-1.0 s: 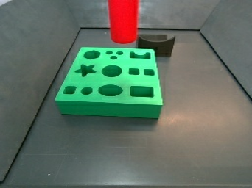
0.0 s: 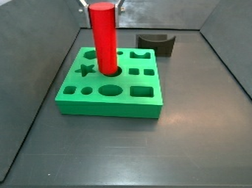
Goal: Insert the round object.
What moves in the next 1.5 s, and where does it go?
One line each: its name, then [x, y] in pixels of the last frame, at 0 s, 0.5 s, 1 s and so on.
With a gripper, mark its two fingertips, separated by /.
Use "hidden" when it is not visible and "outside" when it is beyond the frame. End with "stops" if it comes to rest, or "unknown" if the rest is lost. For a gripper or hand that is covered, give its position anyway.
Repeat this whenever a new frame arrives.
red cylinder: [105, 39] [110, 40] [112, 42] [106, 42]
robot gripper: [89, 27]/[117, 27] [95, 29]/[123, 28] [97, 31]/[125, 31] [91, 32]/[118, 31]

